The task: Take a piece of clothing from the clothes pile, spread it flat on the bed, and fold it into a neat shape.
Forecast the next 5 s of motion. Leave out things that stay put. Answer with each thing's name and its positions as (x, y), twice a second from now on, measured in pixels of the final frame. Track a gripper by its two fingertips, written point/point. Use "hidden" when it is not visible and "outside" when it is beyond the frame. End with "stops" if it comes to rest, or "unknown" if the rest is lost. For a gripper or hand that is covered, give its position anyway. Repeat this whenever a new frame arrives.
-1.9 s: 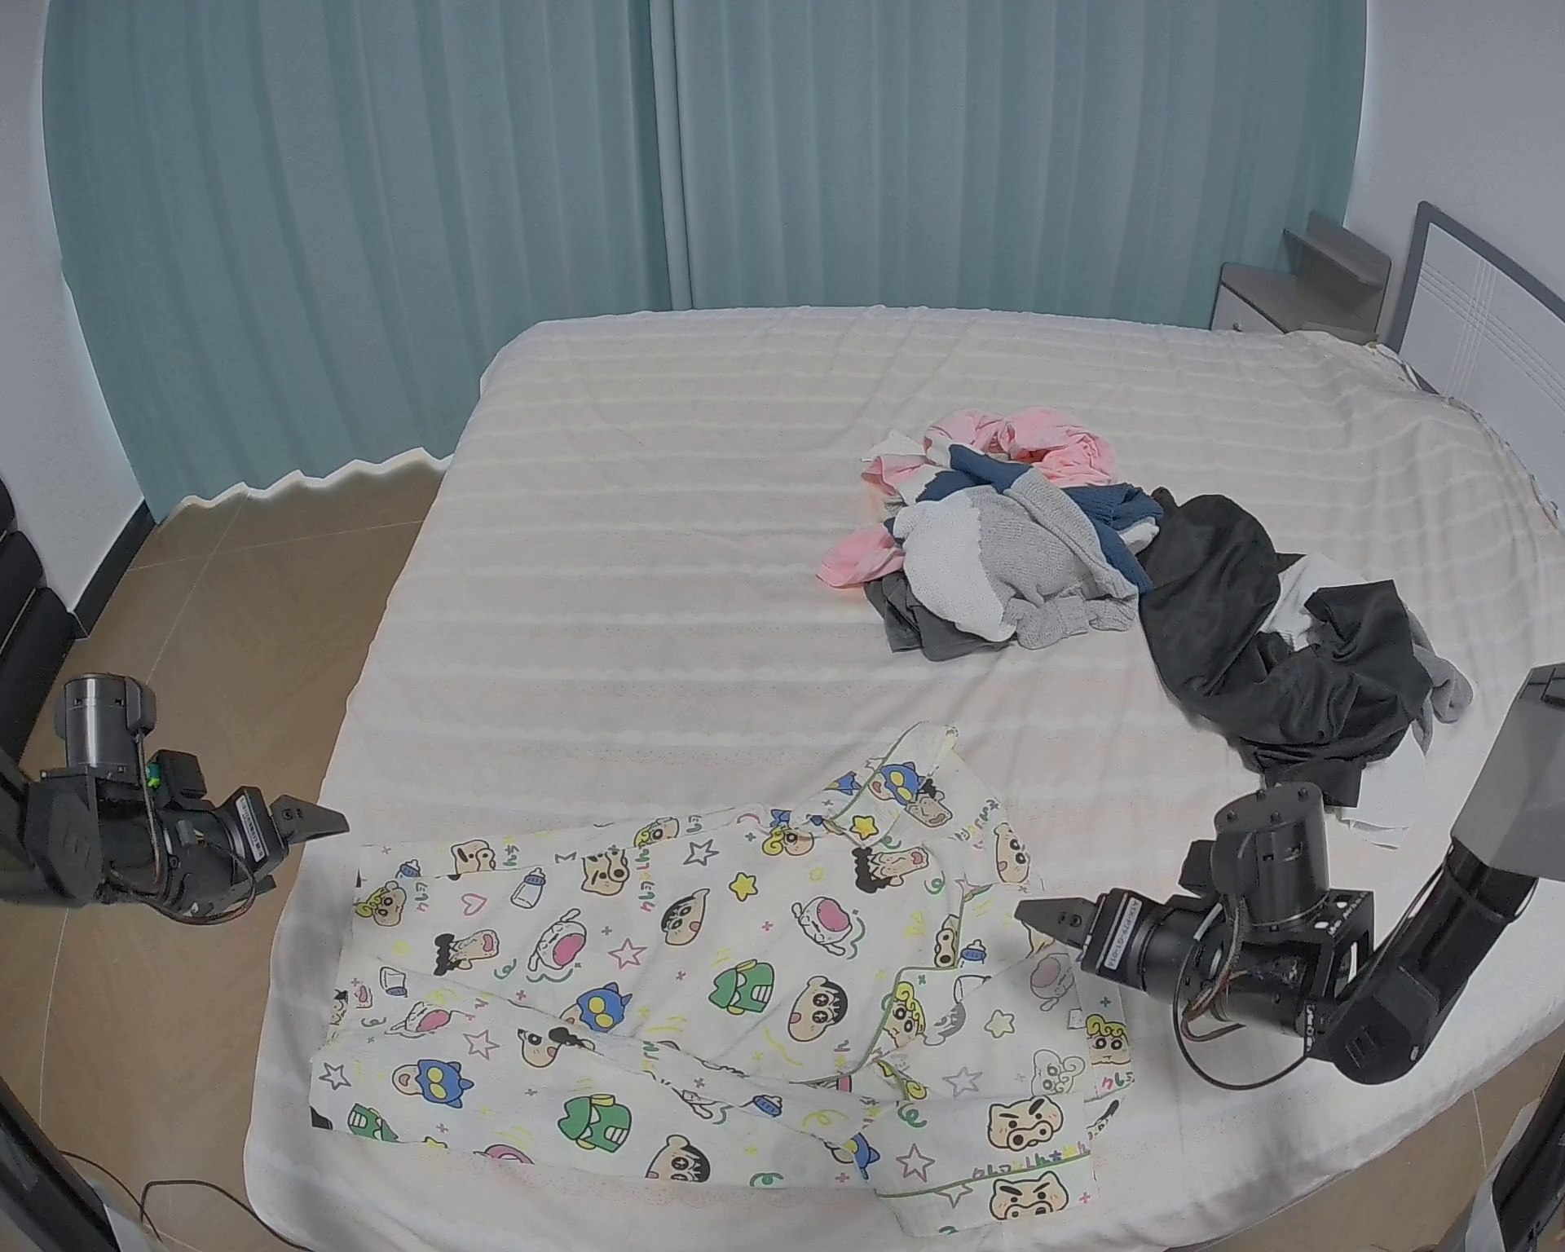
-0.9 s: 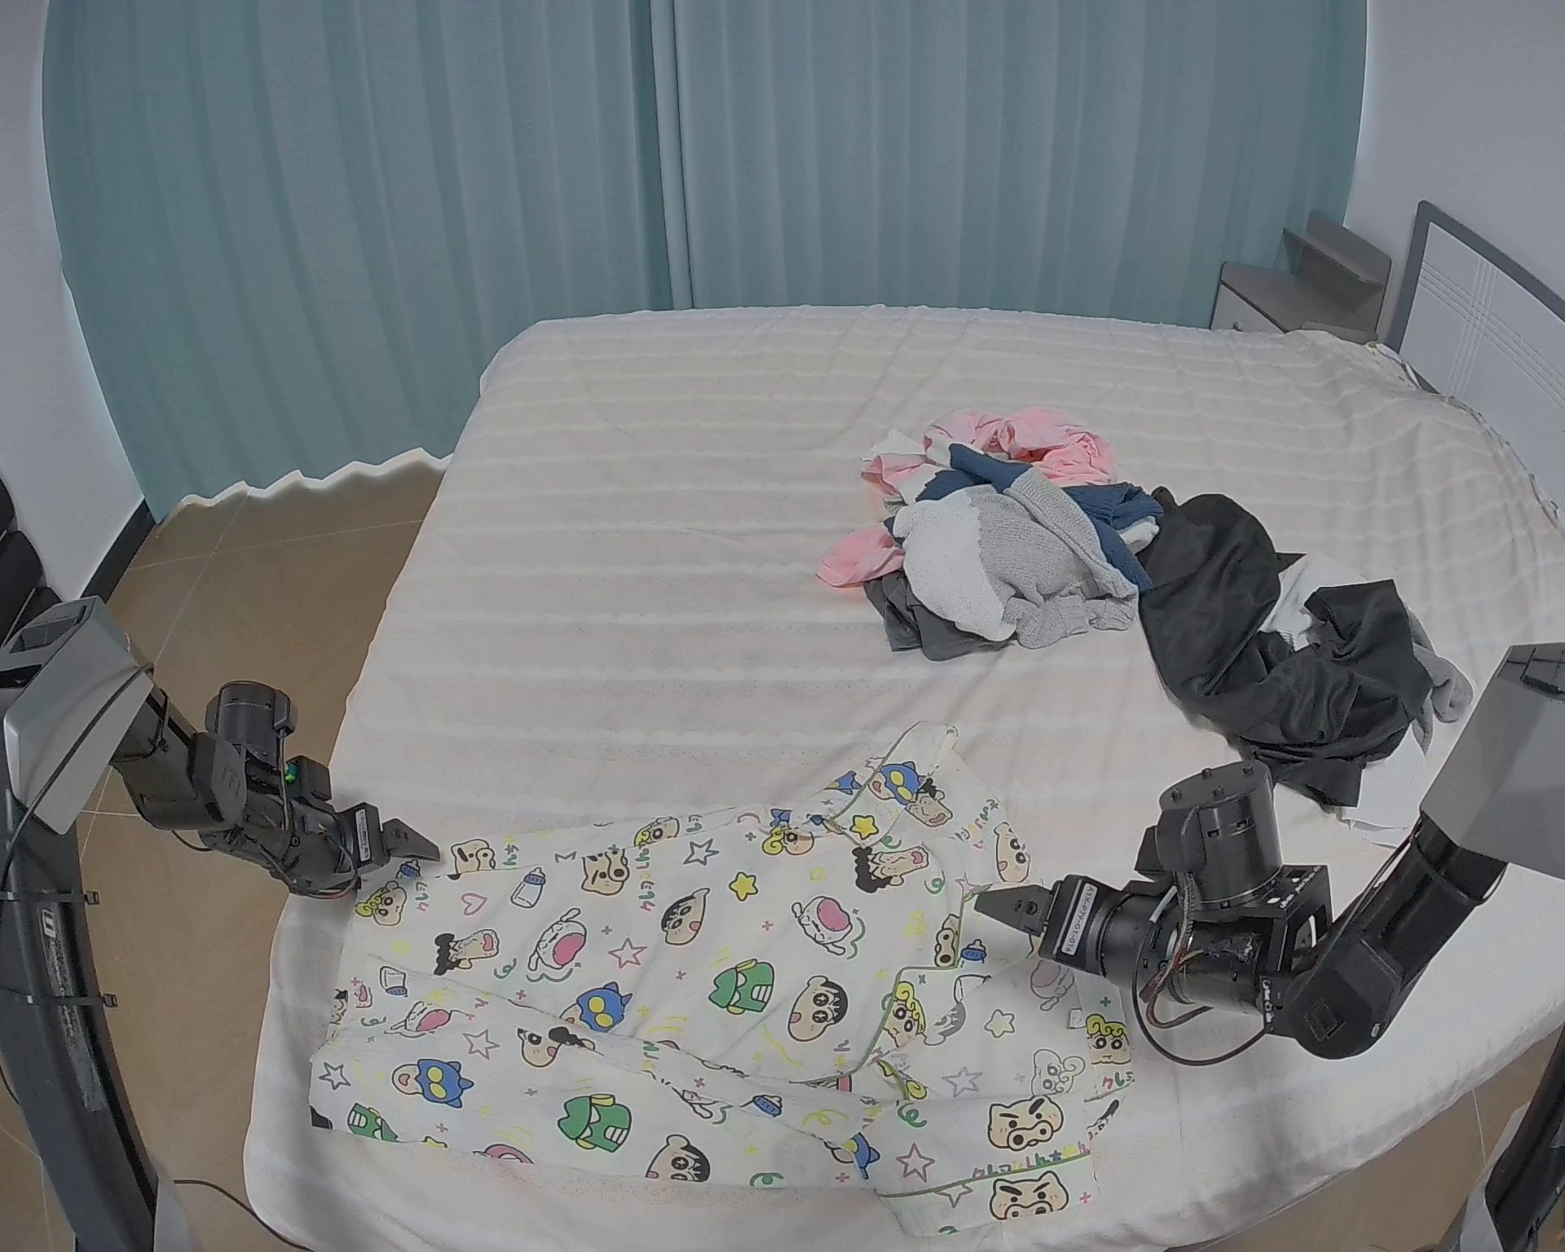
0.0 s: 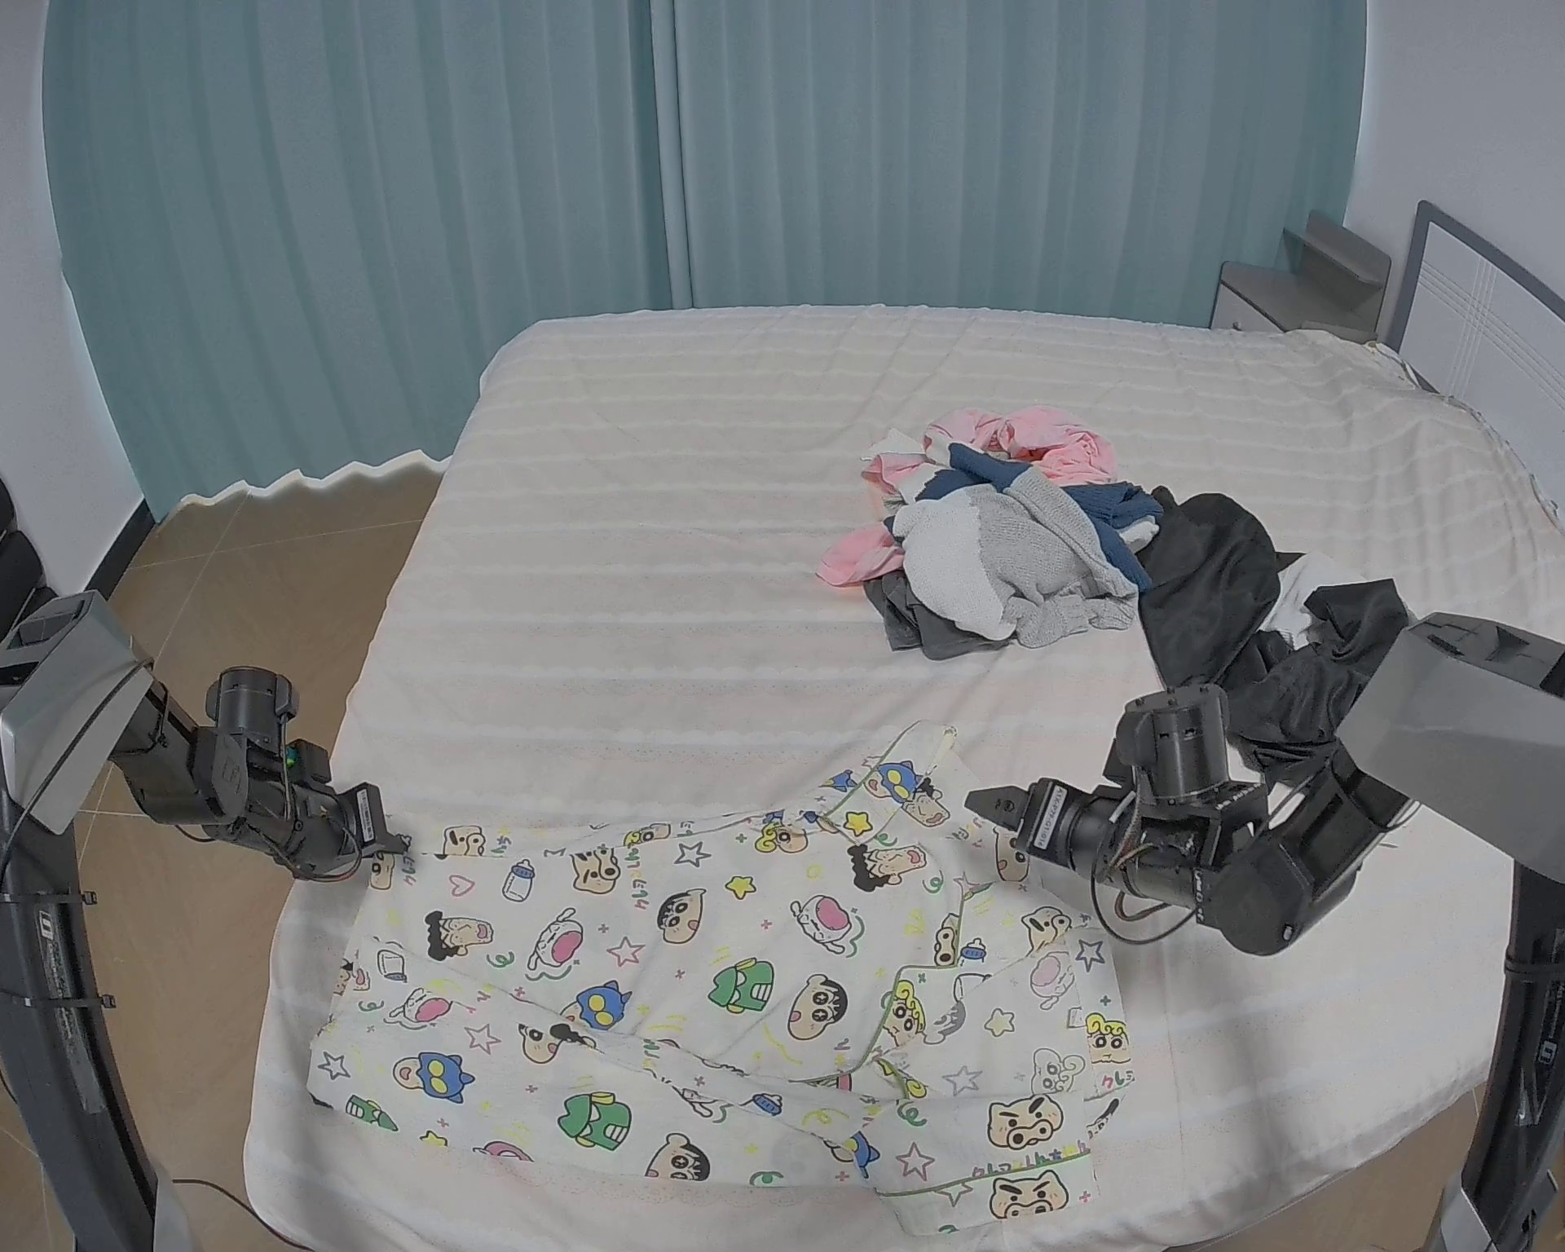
white cartoon-print pajama top: (748, 1003) (729, 988) (731, 990) (727, 981) (723, 972) (723, 970) (725, 972) (725, 972) (724, 971) (722, 974) (723, 992)
robot's left gripper: (389, 846)/(393, 845) (372, 766)/(376, 764) (389, 764)/(393, 762) (377, 765)/(381, 763) (358, 736)/(362, 734) (347, 750)/(351, 748) (345, 758)/(349, 756) (346, 762)/(349, 760) (345, 757)/(349, 755) (329, 766)/(333, 765) (323, 763)/(327, 761)
robot's right gripper: (972, 789)/(1062, 826) (911, 784)/(1002, 806) (926, 784)/(948, 788) (953, 756)/(958, 758) (959, 728)/(963, 730) (971, 745)/(975, 747) (934, 728)/(995, 760) (873, 739)/(958, 767) (885, 762)/(891, 764) (916, 773)/(920, 774) (932, 815)/(936, 816)

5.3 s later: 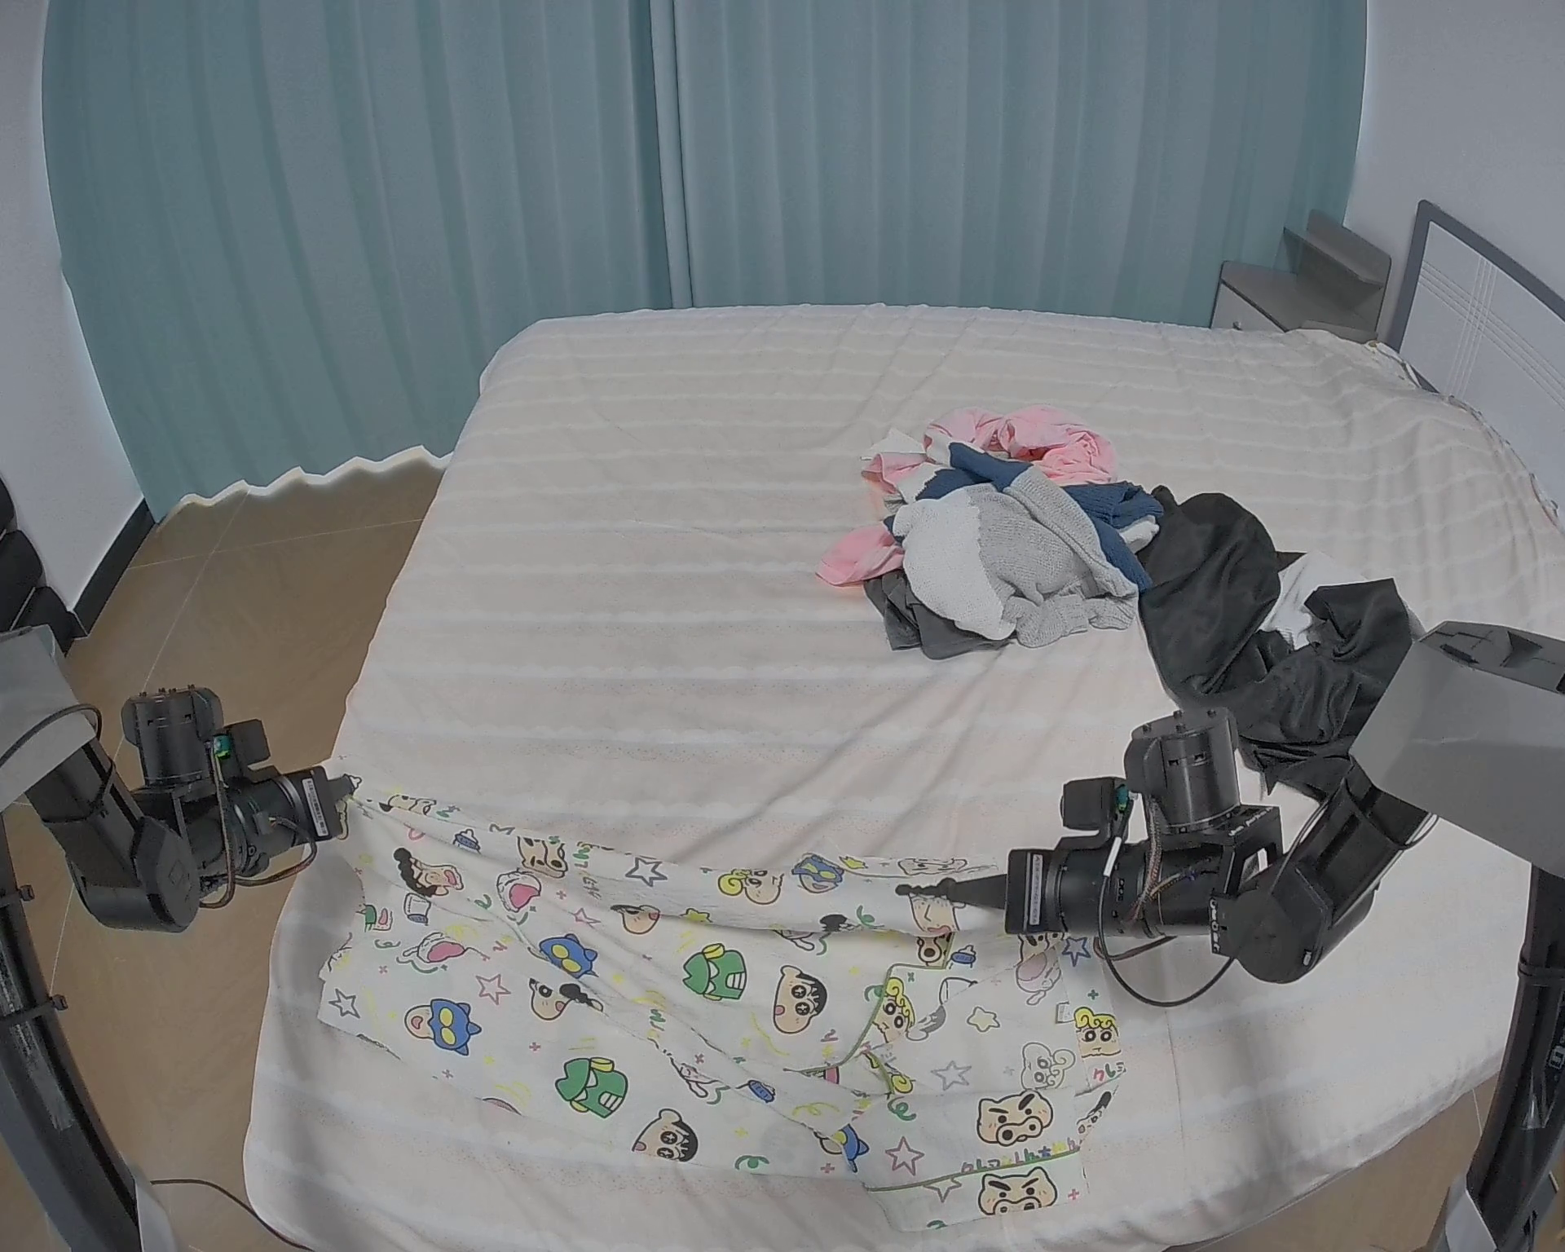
white cartoon-print pajama top: (729, 1012) (753, 1025) (753, 1025) (753, 1025) (753, 1025) (755, 1027) (756, 1041) stops
robot's left gripper: (333, 784)/(337, 783) (346, 852)/(350, 852) (347, 867)/(350, 867) (347, 875)/(351, 875) (348, 881)/(352, 881) (342, 869)/(346, 869) (345, 886)/(349, 887) (351, 928)/(360, 930) (286, 905)/(367, 913) (249, 885)/(291, 821) (235, 959)/(258, 888)
robot's right gripper: (950, 879)/(953, 879) (968, 962)/(972, 960) (946, 939)/(977, 935) (891, 899)/(974, 897) (897, 899)/(923, 898) (940, 934)/(944, 934) (963, 998)/(966, 996) (972, 1070)/(980, 1066) (961, 1064)/(1047, 1032) (971, 984)/(1059, 964) (852, 970)/(952, 924)

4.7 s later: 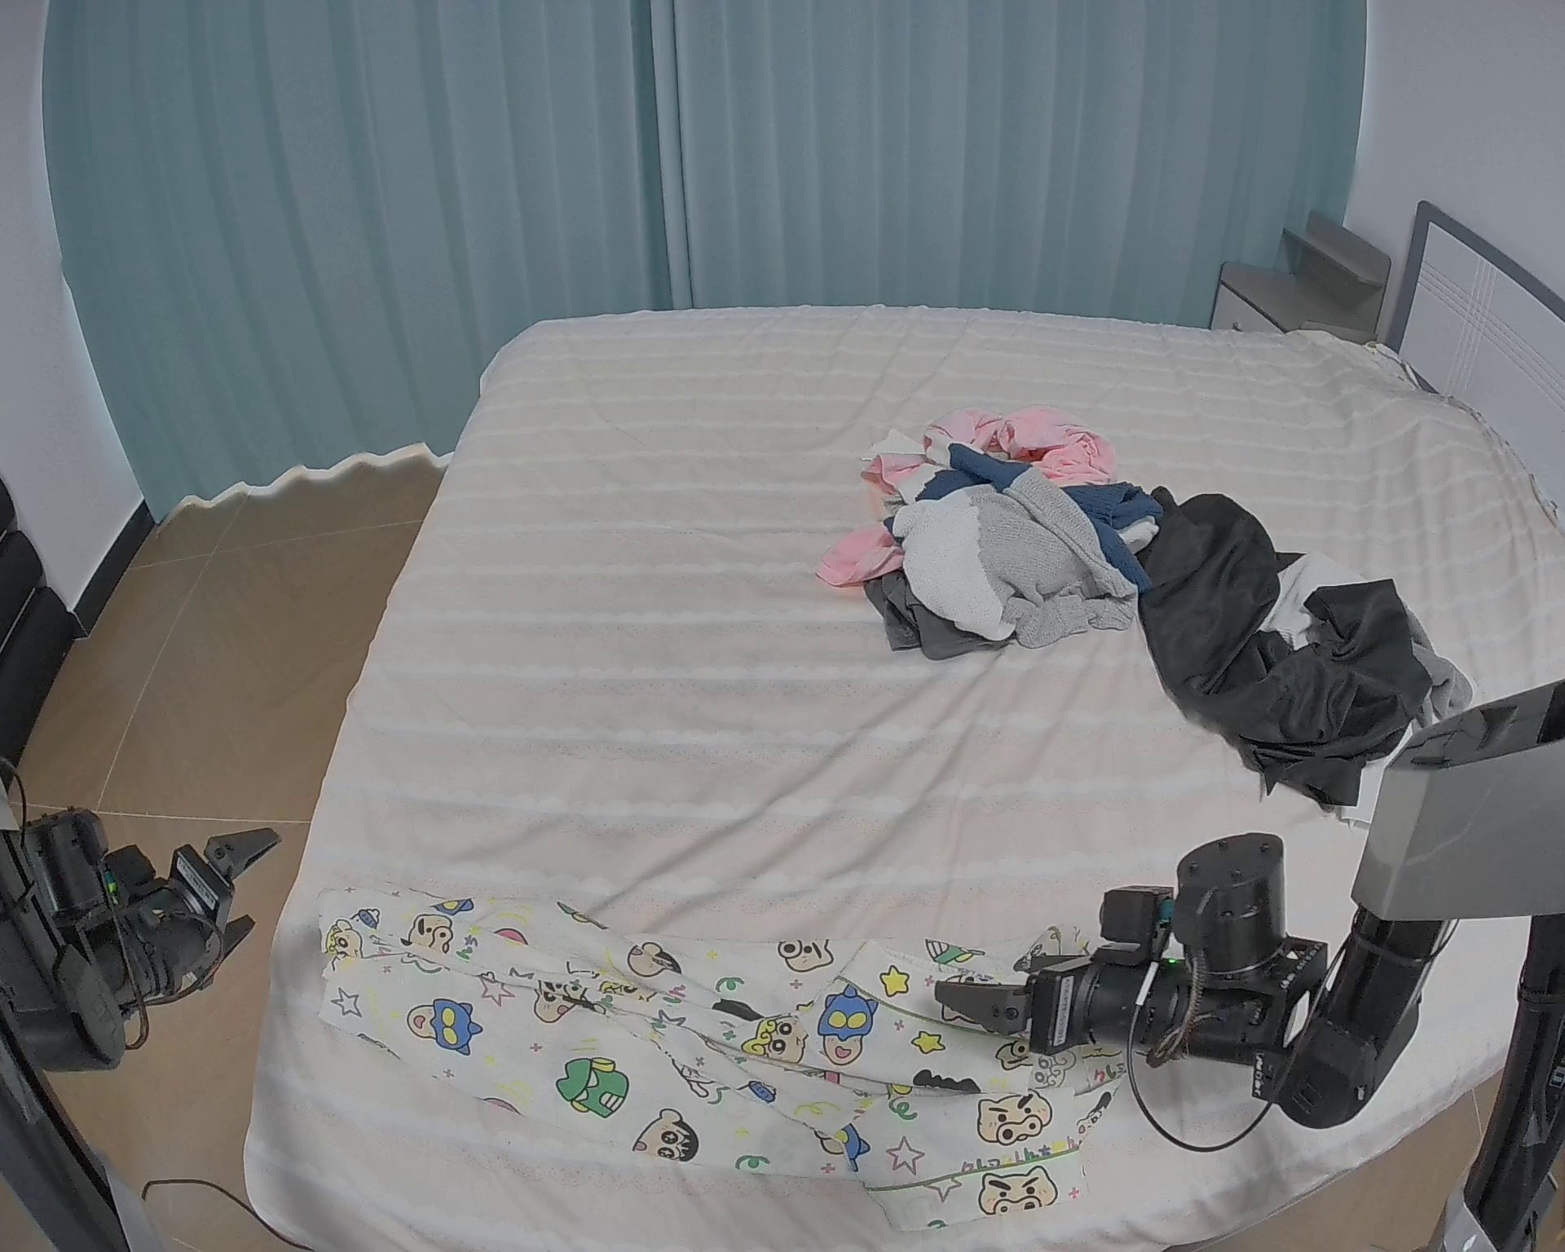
robot's left gripper: (245, 918)/(268, 838) (230, 979)/(250, 913) (239, 1004)/(257, 937) (241, 1008)/(259, 940) (241, 1009)/(258, 941) (243, 1012)/(260, 943) (244, 1014)/(261, 945) (244, 1014)/(261, 945) (244, 1014)/(261, 945) (242, 1011)/(261, 945) (257, 979)/(294, 922)
robot's right gripper: (939, 975)/(1031, 954) (803, 953)/(901, 900) (785, 968)/(875, 919) (815, 927)/(819, 925) (827, 940)/(863, 921) (796, 980)/(895, 926) (836, 972)/(842, 968) (826, 940)/(831, 938) (810, 916)/(821, 910) (799, 874)/(907, 831) (1096, 751)/(1199, 748)

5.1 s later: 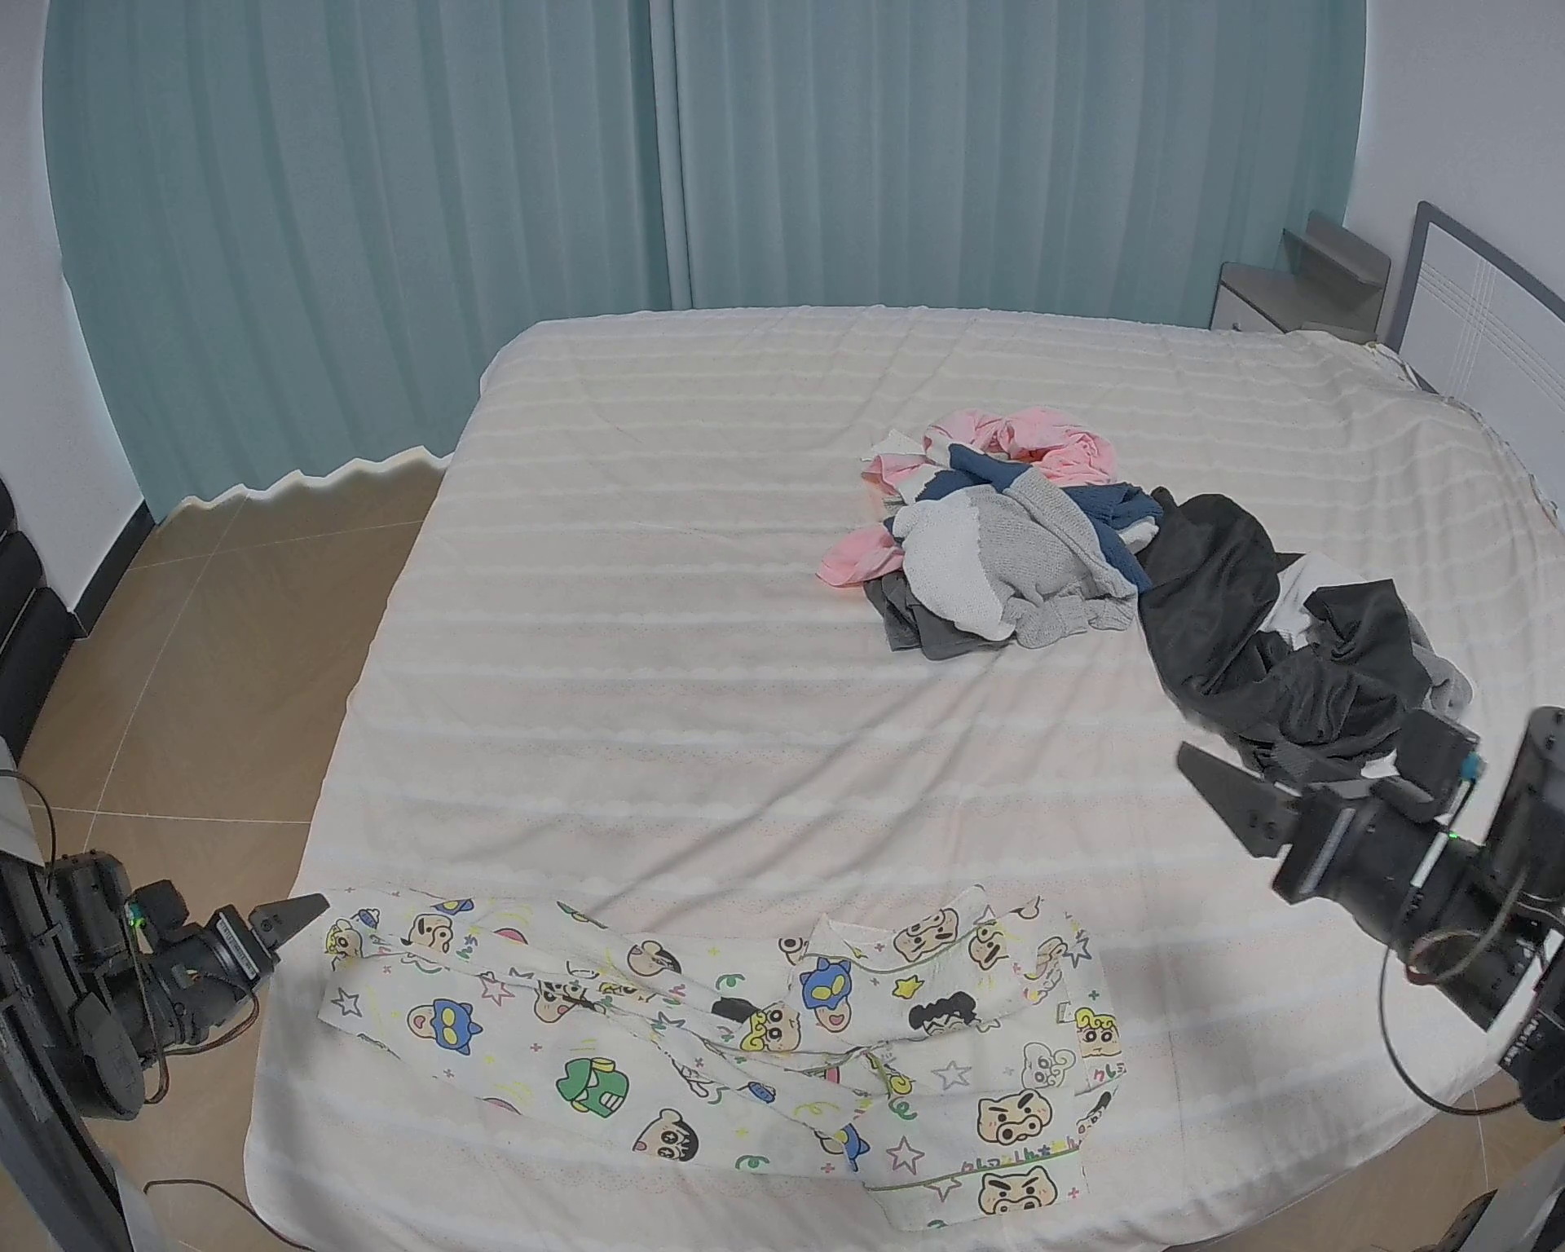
white cartoon-print pajama top: (760, 1039) (760, 1039) (760, 1039) (760, 1039) (761, 1039) (763, 1039) (750, 1034) (687, 1019) (567, 997) (507, 982) (536, 980)
robot's left gripper: (271, 954)/(317, 902) (269, 883)/(335, 837) (286, 868)/(360, 863) (313, 915)/(390, 919) (345, 954)/(420, 958) (376, 942)/(419, 939) (380, 942)/(384, 941) (299, 902)/(303, 900) (164, 866)/(167, 864) (133, 814)/(136, 812) (319, 810)/(323, 808)
robot's right gripper: (1195, 733)/(1286, 738) (1374, 742)/(1426, 747) (1380, 803)/(1429, 795) stops

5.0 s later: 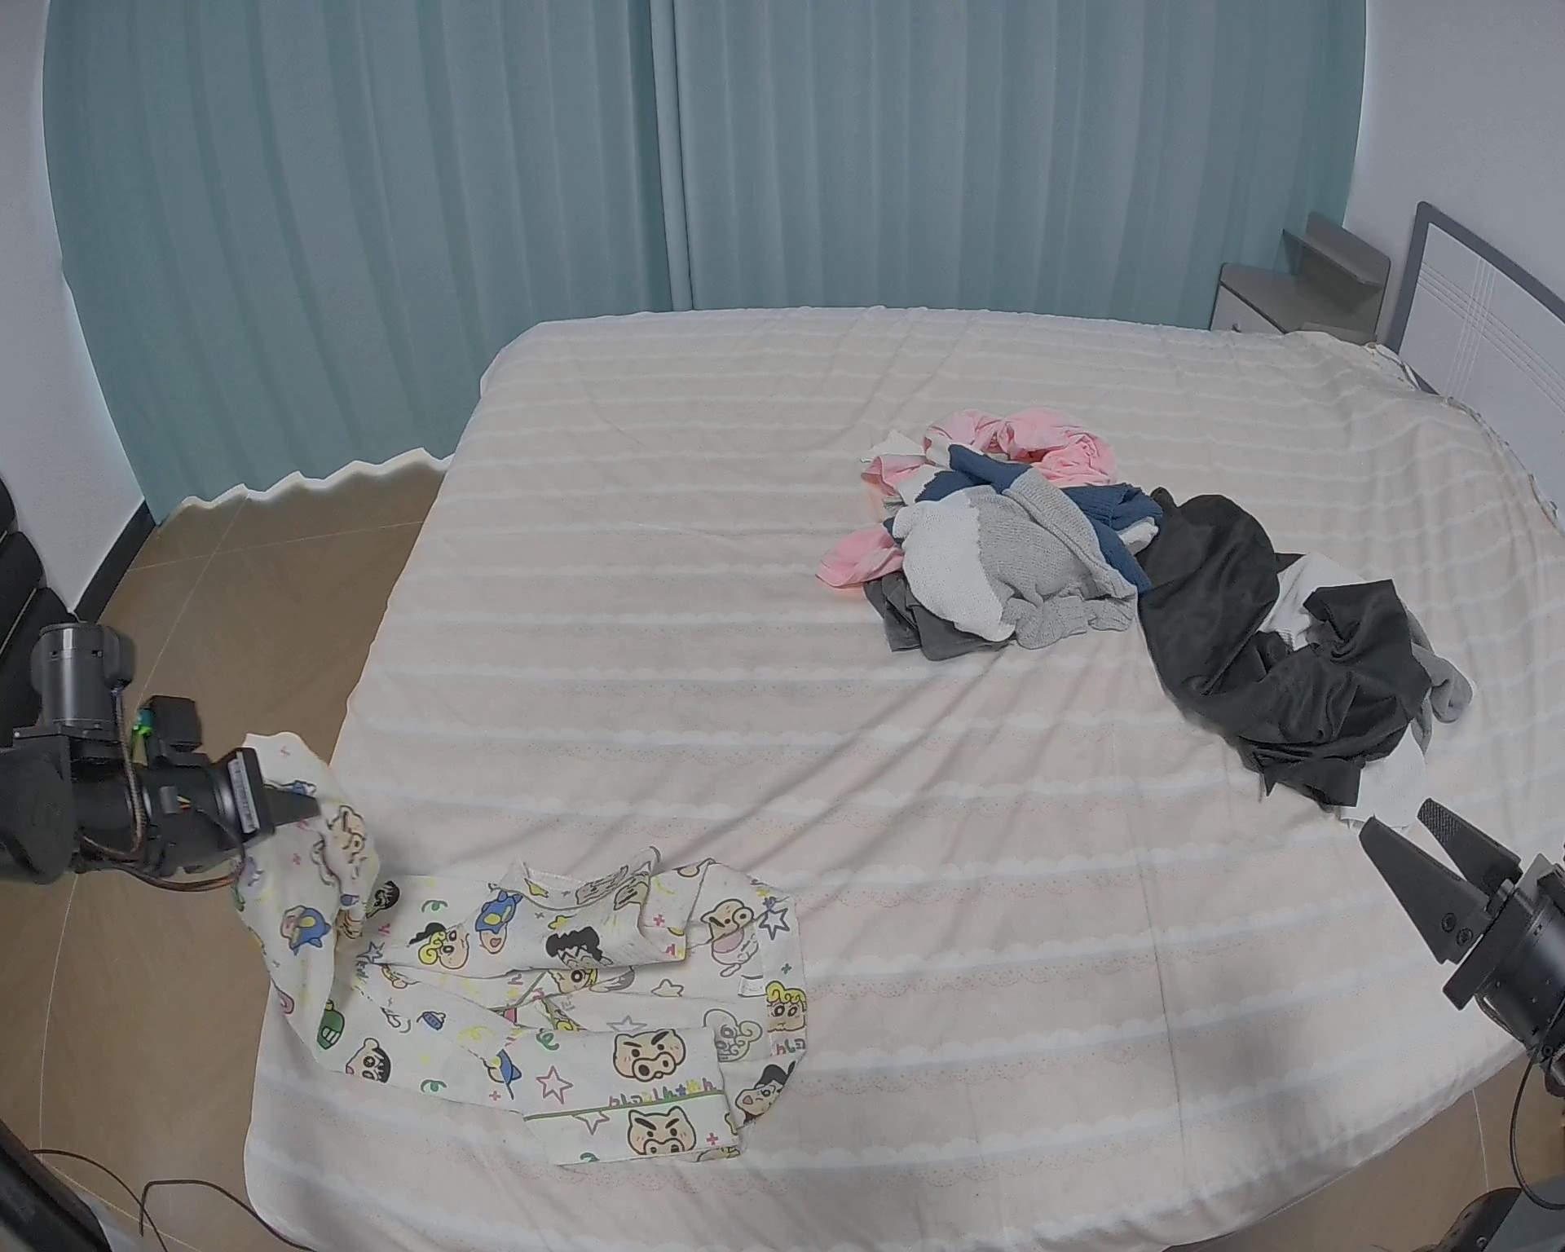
white cartoon-print pajama top: (533, 981) (577, 976) (597, 996) (610, 1006) (611, 1005) (611, 1005) (611, 1005) (611, 1005) (613, 1001) stops
robot's left gripper: (304, 809)/(308, 807) (532, 812)/(539, 810) (653, 898)/(664, 896) (585, 810)/(696, 757) (399, 844)/(469, 776) (234, 901)/(235, 805) (176, 915)/(160, 813) (178, 940)/(168, 845) stops
robot's right gripper: (1382, 813)/(1432, 799) (1383, 812)/(1432, 799) (1384, 810)/(1433, 798) (1381, 816)/(1431, 803) (1358, 784)/(1391, 781) (991, 724)/(1075, 764) (728, 830)/(826, 875) (683, 911)/(781, 943) (748, 914)/(757, 915) (765, 847)/(770, 848) (727, 815)/(798, 820)

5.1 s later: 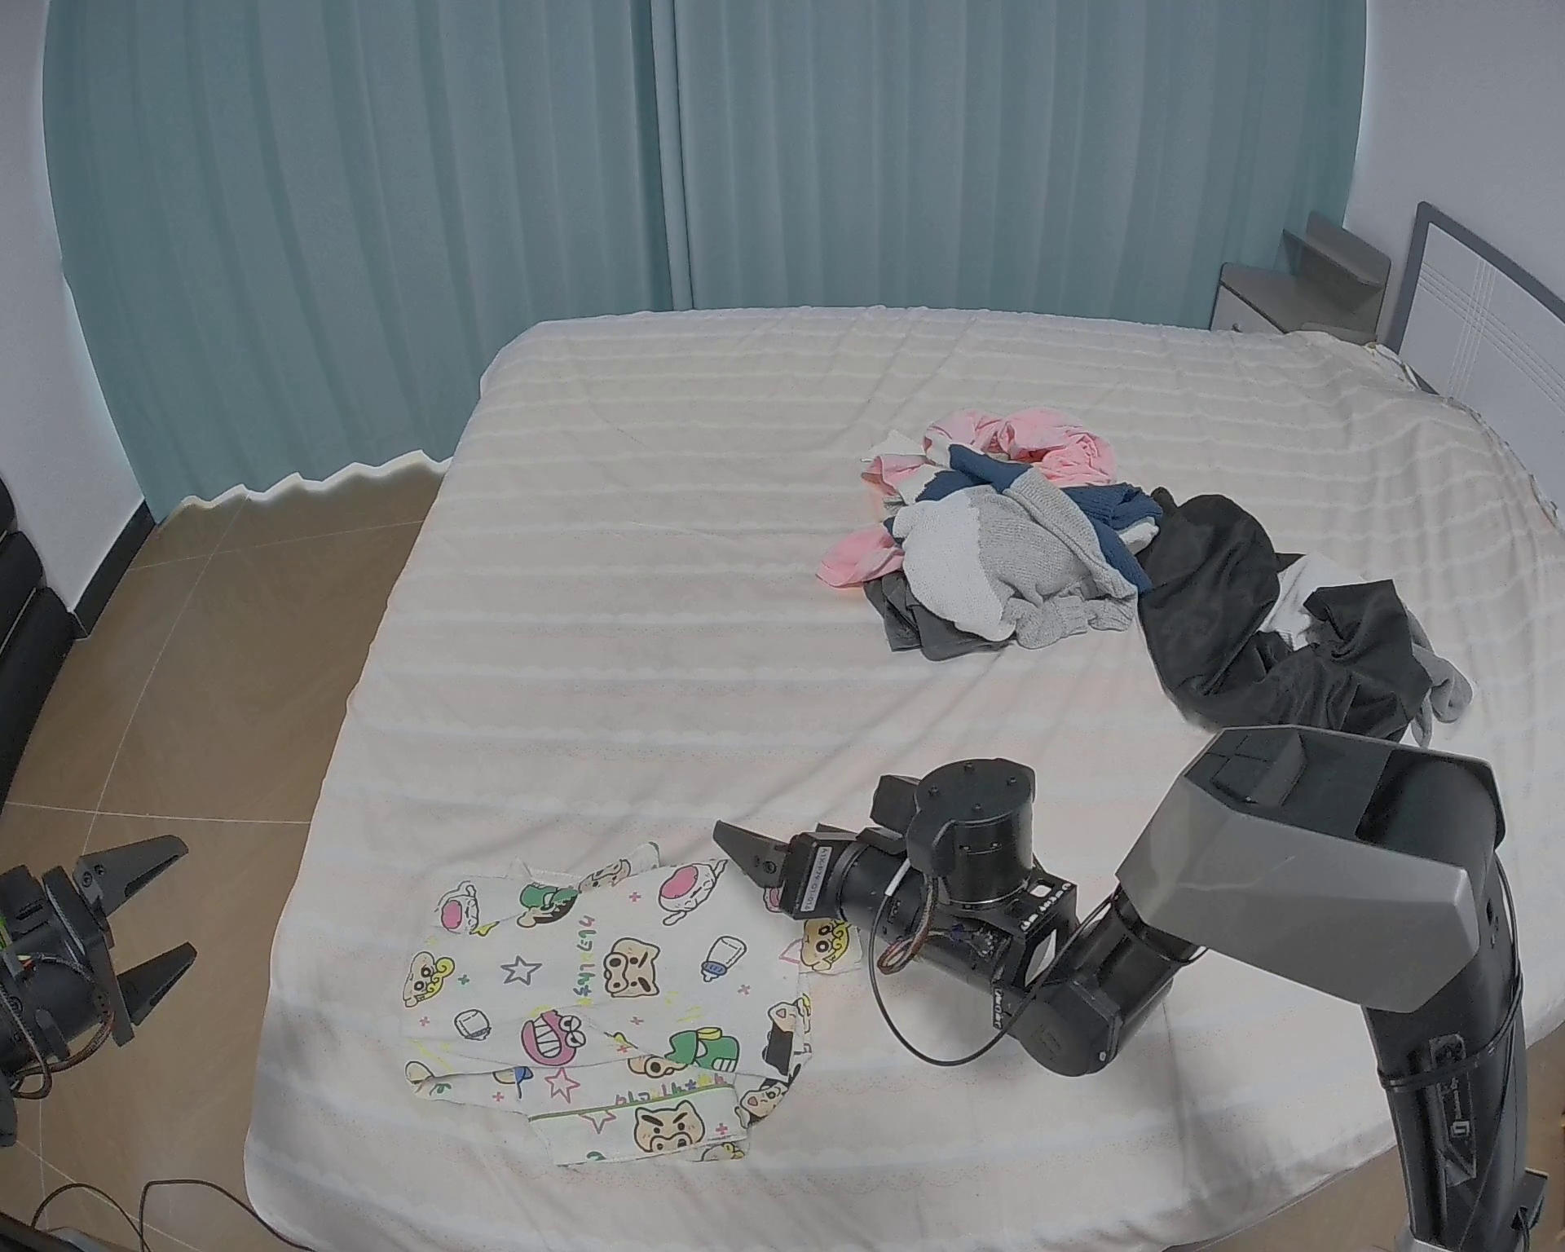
robot's left gripper: (185, 948)/(173, 851) (187, 949)/(175, 852) (190, 954)/(178, 856) (193, 958)/(184, 863) (194, 959)/(185, 865) (195, 960)/(186, 865) (200, 967)/(195, 877) (202, 971)/(197, 880) (207, 961)/(204, 871) (249, 925)/(299, 873) (356, 976)/(411, 954)
robot's right gripper: (722, 814)/(819, 820) (743, 978)/(839, 960) (717, 1043)/(813, 1013) (708, 1061)/(803, 1029) (687, 1076)/(778, 1041) (740, 1054)/(744, 1052) (779, 1051)/(784, 1049) (808, 1055)/(812, 1053) (817, 1038)/(841, 1027) (786, 1021)/(877, 989) (763, 1014)/(856, 986)

